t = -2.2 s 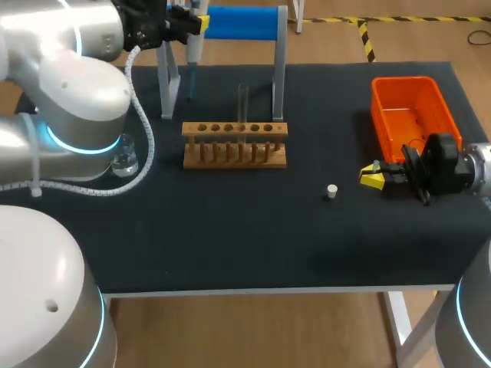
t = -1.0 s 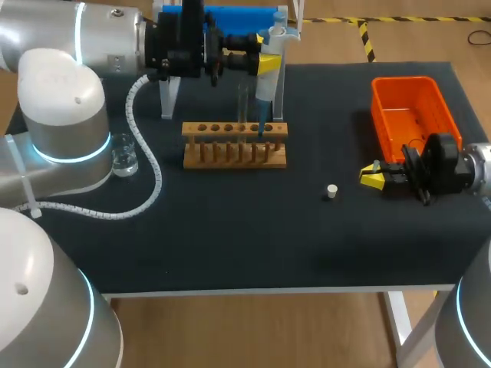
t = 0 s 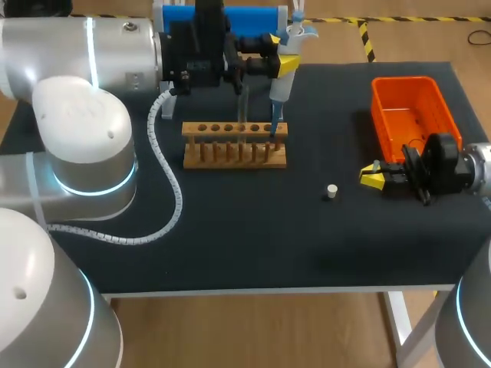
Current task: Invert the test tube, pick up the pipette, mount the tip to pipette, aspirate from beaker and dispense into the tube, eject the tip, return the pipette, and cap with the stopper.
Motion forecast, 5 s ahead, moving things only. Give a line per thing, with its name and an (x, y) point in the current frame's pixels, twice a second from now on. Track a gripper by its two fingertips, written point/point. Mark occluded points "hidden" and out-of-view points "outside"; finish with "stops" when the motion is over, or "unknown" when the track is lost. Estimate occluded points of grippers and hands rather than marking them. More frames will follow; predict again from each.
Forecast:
translucent blue pipette tip: (374, 170) (374, 170) (374, 170) (374, 170) (374, 170) (374, 170) (366, 168) (329, 156) (294, 148) (280, 152) (269, 154)
robot's right gripper: (359, 178)/(358, 176) (359, 178)/(358, 176) (359, 178)/(358, 176) (359, 178)/(358, 176) (359, 178)/(358, 176) (359, 178)/(358, 176) (357, 179)/(357, 177) (316, 163)/(316, 161) (279, 153)/(278, 150) (261, 157)/(260, 155) (255, 160)/(255, 158)

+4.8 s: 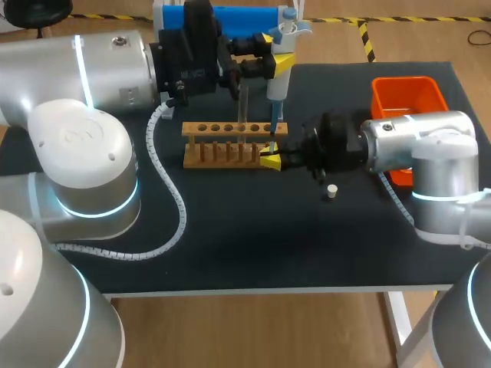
translucent blue pipette tip: (271, 154) (270, 154) (270, 153) (270, 150) (270, 148) stops
robot's right gripper: (257, 160)/(257, 157) (254, 159)/(253, 157) (255, 159)/(254, 157) (256, 155)/(255, 153) (255, 153)/(255, 151) stops

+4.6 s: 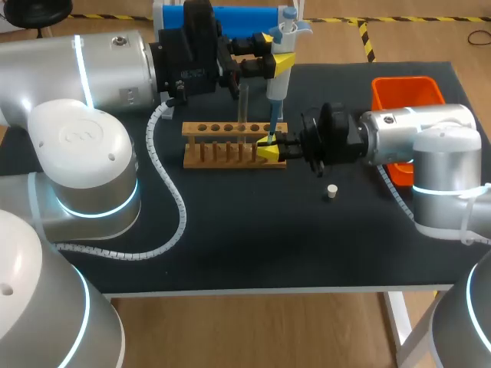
translucent blue pipette tip: (269, 146) (269, 146) (270, 146) (270, 146) (269, 145) (268, 143) (269, 140) (272, 136) (271, 142) stops
robot's right gripper: (254, 150)/(254, 148) (256, 150)/(255, 147) (256, 149)/(256, 147) (256, 149)/(255, 147) (255, 150)/(254, 147) (253, 149)/(252, 146) (253, 145)/(252, 142) (257, 136)/(257, 134) (262, 152)/(257, 132) (301, 185)/(293, 151) (319, 194)/(311, 159)

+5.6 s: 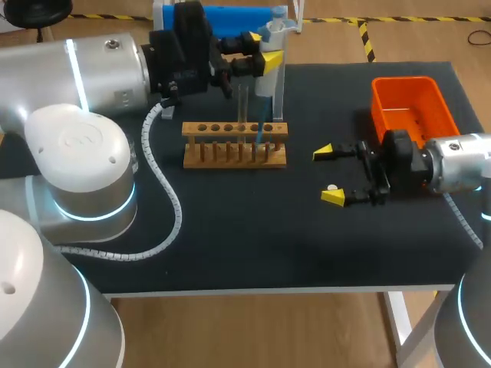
white and blue pipette: (270, 67) (207, 54) (143, 48) (101, 64) (94, 71) (96, 68) stops
translucent blue pipette tip: (259, 140) (205, 126) (152, 119) (117, 130) (113, 132) stops
robot's left gripper: (278, 42)/(284, 52) (214, 27)/(221, 36) (146, 23)/(154, 30) (97, 38)/(106, 45) (88, 47)/(96, 53) (93, 43)/(100, 49) stops
robot's right gripper: (319, 193)/(311, 159) (319, 193)/(311, 159) (319, 193)/(311, 159) (319, 193)/(311, 159) (319, 193)/(311, 159) (319, 193)/(311, 159) (319, 193)/(311, 159) (317, 194)/(309, 160) (259, 184)/(256, 150) (209, 178)/(212, 145) (188, 185)/(197, 153)

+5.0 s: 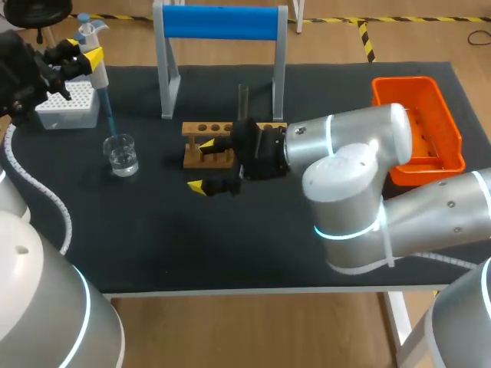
white and blue pipette: (97, 66) (97, 66) (97, 66) (97, 66) (97, 66) (97, 66) (97, 67) (99, 73) (102, 81) (105, 88) (106, 93)
translucent blue pipette tip: (113, 128) (113, 128) (113, 128) (113, 128) (113, 128) (113, 128) (112, 129) (115, 134) (119, 141) (121, 145) (122, 149)
robot's left gripper: (93, 42)/(100, 49) (93, 42)/(100, 49) (93, 42)/(100, 49) (93, 42)/(100, 49) (93, 42)/(100, 49) (93, 42)/(100, 49) (93, 42)/(100, 49) (94, 49)/(102, 56) (98, 61)/(106, 67) (102, 68)/(109, 73) (103, 74)/(111, 79)
robot's right gripper: (188, 185)/(197, 153) (173, 183)/(185, 152) (168, 183)/(180, 153) (163, 183)/(175, 153) (155, 183)/(169, 154) stops

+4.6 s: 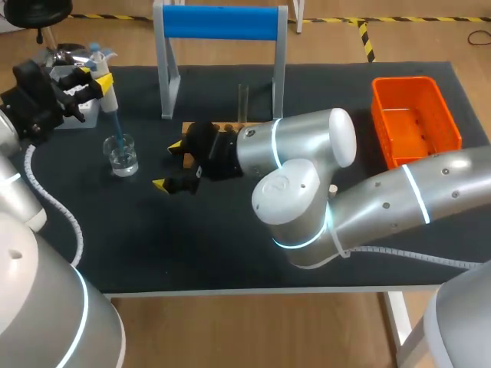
robot's right gripper: (153, 183)/(166, 154) (153, 183)/(166, 154) (153, 183)/(166, 154) (153, 183)/(166, 154) (153, 183)/(166, 154) (152, 185)/(163, 153) (158, 143)/(167, 111) (178, 99)/(181, 67) (172, 72)/(167, 50) (147, 50)/(147, 50) (122, 46)/(122, 46)

